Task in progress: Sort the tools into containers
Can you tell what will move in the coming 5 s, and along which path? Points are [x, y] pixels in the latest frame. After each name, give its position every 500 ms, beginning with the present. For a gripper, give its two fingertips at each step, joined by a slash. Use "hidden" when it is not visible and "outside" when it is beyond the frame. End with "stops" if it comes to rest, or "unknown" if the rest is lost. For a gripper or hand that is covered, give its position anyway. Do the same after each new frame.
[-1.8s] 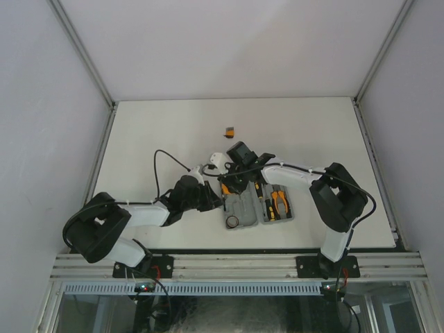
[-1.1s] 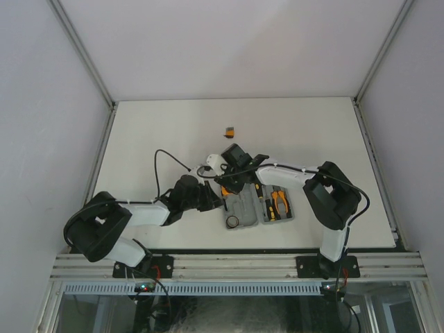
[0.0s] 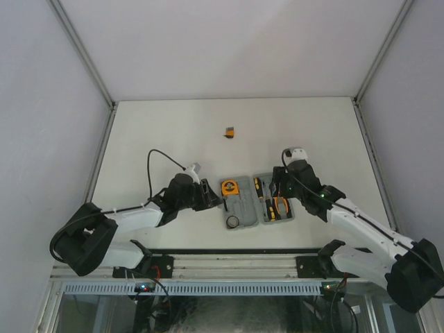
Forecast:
grey plastic tool case: [257, 201] [253, 200] [250, 199] stops
robot's left gripper: [215, 202]/[222, 200] [204, 189]/[215, 187] [196, 182]/[208, 179] [190, 163]/[204, 161] [166, 165]/[182, 164] [165, 171]/[181, 170] stops
robot's right gripper: [271, 186]/[285, 185] [280, 200]/[293, 203] [273, 201]/[285, 203] [276, 181]/[293, 184] [245, 143]/[260, 146] [229, 129]/[240, 131] [228, 132]/[237, 133] [228, 131]/[235, 133] stops

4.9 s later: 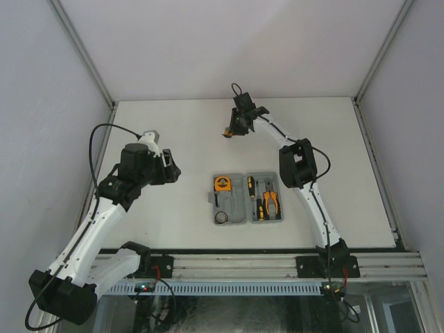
hex key set in orange holder: [228, 133] [228, 133] [228, 133] [230, 135] [230, 135] [230, 135] [230, 135] [240, 140] [252, 148] [260, 153] [261, 153]
robot's right gripper: [230, 133]/[233, 134] [232, 133]/[234, 134] [234, 133]/[235, 134] [231, 132]/[239, 134] [222, 124]/[233, 126] [226, 130]/[236, 131] [230, 135]/[235, 136] [235, 136]/[238, 136] [252, 145]/[254, 146] [264, 154]/[270, 154] [258, 148]/[268, 148]

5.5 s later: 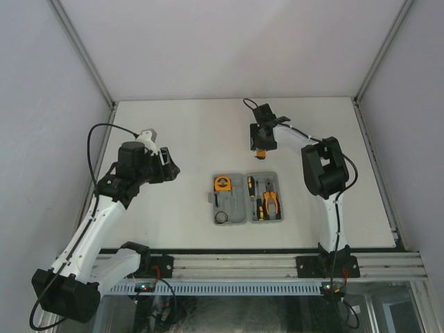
hex key set in orange holder: [261, 153] [261, 153] [261, 153] [261, 153] [261, 154] [262, 154] [254, 182] [241, 200] [239, 208] [240, 210] [240, 213]
robot's right gripper: [255, 150]/[266, 149] [257, 153]/[267, 153] [256, 152]/[265, 152] [258, 153]/[265, 152] [260, 155]/[266, 154] [259, 150]/[266, 149] [252, 180]/[259, 179] [238, 196]/[245, 195] [237, 204]/[244, 203] [236, 206]/[243, 205] [236, 210]/[243, 209]

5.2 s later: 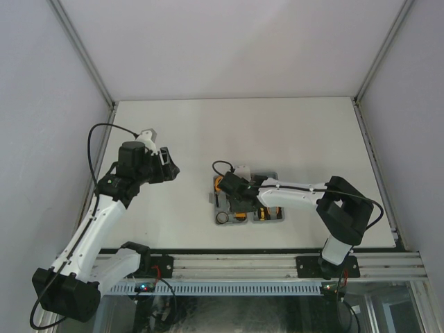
robot's left gripper: [163, 171]/[178, 169] [163, 171]/[178, 169] [161, 173]/[181, 169] [176, 190]/[192, 182] [190, 201]/[208, 197] [194, 195]/[211, 191] [200, 197]/[214, 194] [211, 198]/[215, 197] stops
robot's right gripper: [233, 210]/[244, 209] [231, 202]/[243, 200] [252, 192]/[267, 191] [273, 193]/[288, 196] [275, 192]/[291, 197] [276, 192]/[293, 198] [276, 197]/[291, 202] stops

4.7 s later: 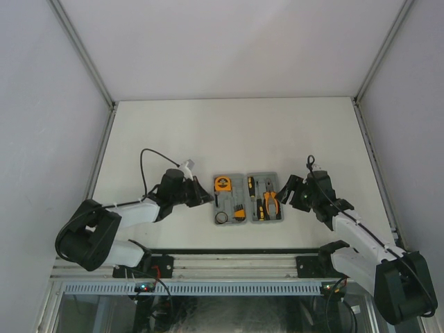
grey plastic tool case: [248, 198] [247, 198] [247, 198] [247, 198] [247, 198] [247, 198] [246, 198] [245, 197] [242, 195] [238, 194] [235, 194]
robot's right gripper: [276, 196]/[290, 201] [276, 196]/[289, 201] [275, 196]/[289, 201] [275, 196]/[289, 201] [275, 194]/[288, 200] [272, 196]/[281, 200] [272, 196]/[278, 198] [271, 194]/[276, 196] [267, 188]/[272, 189] [257, 186]/[261, 186] [250, 186]/[254, 186]

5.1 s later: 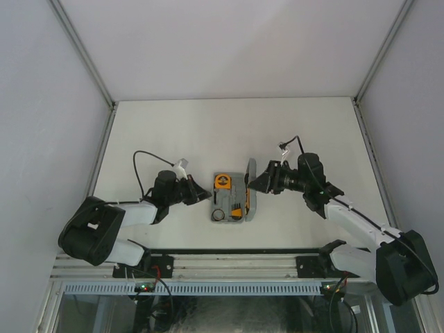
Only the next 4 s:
robot's left gripper: [211, 194]/[211, 194] [211, 195]/[211, 195] [212, 195]/[212, 195] [211, 196]/[211, 196] [207, 201]/[209, 201] [204, 201]/[210, 199] [207, 205]/[215, 204] [208, 201]/[215, 199] [208, 199]/[214, 198]
robot's right gripper: [247, 186]/[251, 185] [237, 185]/[241, 185] [223, 177]/[227, 177] [229, 182]/[235, 181] [235, 192]/[247, 190] [233, 195]/[244, 192] stops

